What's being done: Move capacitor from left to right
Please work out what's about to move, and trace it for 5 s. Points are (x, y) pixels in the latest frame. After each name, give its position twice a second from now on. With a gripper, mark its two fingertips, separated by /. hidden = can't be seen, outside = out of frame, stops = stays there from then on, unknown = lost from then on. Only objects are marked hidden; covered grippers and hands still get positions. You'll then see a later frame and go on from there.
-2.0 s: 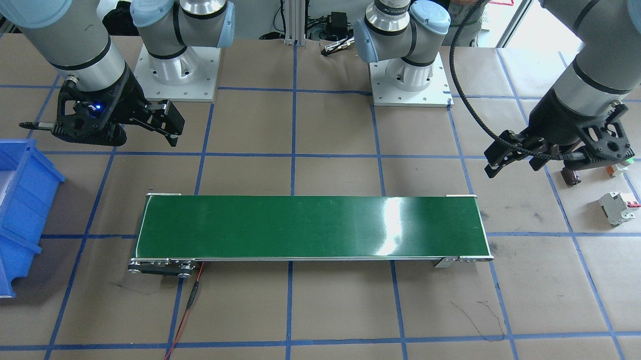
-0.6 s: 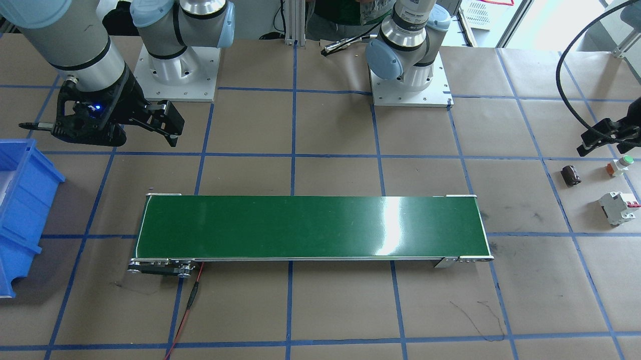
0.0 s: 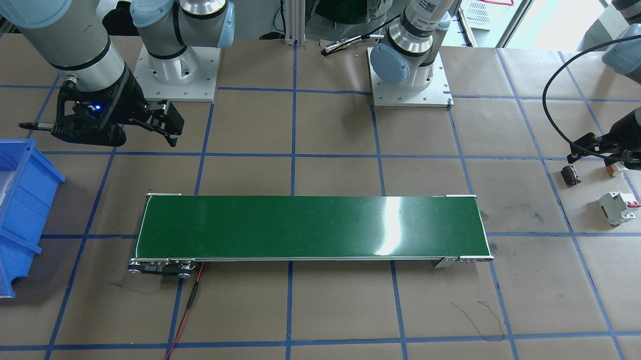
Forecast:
dark cylindrical capacitor: (571, 176) (571, 176) (571, 176) (571, 176) (571, 176) (571, 176) (577, 173) (582, 169) (556, 175) (530, 182) (507, 189)
robot's left gripper: (604, 163)/(570, 161) (609, 173)/(576, 171) (603, 182)/(572, 180) (589, 177)/(560, 177) (586, 173)/(558, 173) (580, 173)/(561, 173) (577, 170)/(566, 170) (589, 164)/(577, 165) (589, 167)/(575, 169) (544, 182)/(530, 185) (504, 174)/(490, 177)

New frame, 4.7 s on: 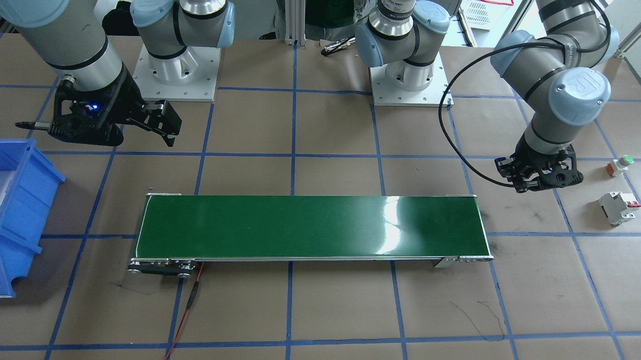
dark cylindrical capacitor: (520, 184) (499, 192) (478, 201) (460, 209) (448, 216) (443, 221) (441, 225) (438, 226) (431, 226) (415, 226) (398, 225)
robot's left gripper: (525, 177)/(511, 179) (495, 176)/(481, 178) (475, 189)/(462, 192) (465, 201)/(452, 203) (460, 213)/(446, 214) (455, 220)/(441, 220) (454, 221)/(440, 220) (455, 221)/(436, 221) (471, 218)/(431, 220) (500, 215)/(456, 219) (523, 210)/(478, 216)

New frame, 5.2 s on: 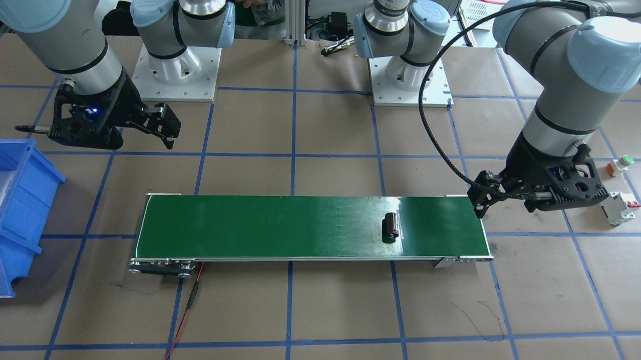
dark cylindrical capacitor: (392, 225) (374, 225) (357, 225) (340, 225) (323, 225) (306, 225) (289, 225) (271, 225) (253, 225) (235, 225) (217, 226)
robot's right gripper: (170, 145)/(122, 142) (172, 162)/(124, 160) (181, 178)/(136, 178) (187, 185)/(146, 187) (181, 197)/(143, 201) (187, 204)/(150, 208) (190, 210)/(153, 214) (200, 213)/(166, 217) stops

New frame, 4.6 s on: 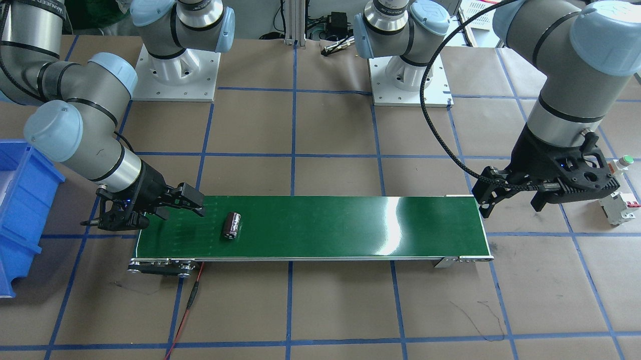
dark cylindrical capacitor: (232, 225) (214, 226) (196, 227) (173, 223) (145, 215) (117, 207) (53, 193) (3, 182) hidden hidden hidden
robot's left gripper: (533, 208)/(485, 214) (532, 208)/(485, 214) (533, 208)/(485, 214) (533, 208)/(485, 214) (533, 208)/(485, 214) (533, 208)/(485, 214) (531, 208)/(484, 214) (520, 209)/(473, 213) (500, 200)/(457, 202) stops
robot's right gripper: (204, 213)/(170, 216) (204, 213)/(171, 216) (204, 216)/(173, 219) (196, 225)/(172, 227) (186, 225)/(172, 226) (143, 211)/(128, 210) (56, 192)/(39, 191) outside outside outside outside

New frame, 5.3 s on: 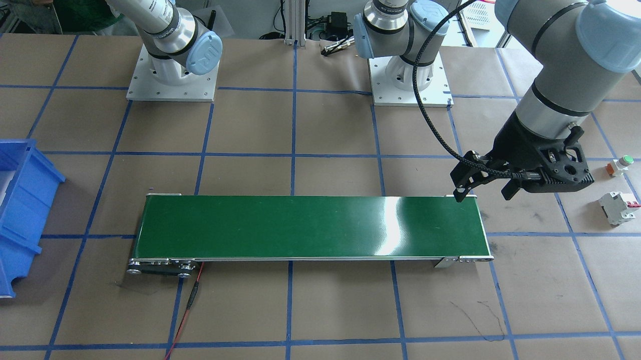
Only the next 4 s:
robot's right gripper: outside outside outside outside outside (59, 176)/(10, 179) (115, 178)/(66, 180) (144, 175)/(95, 177) (154, 169)/(106, 170)

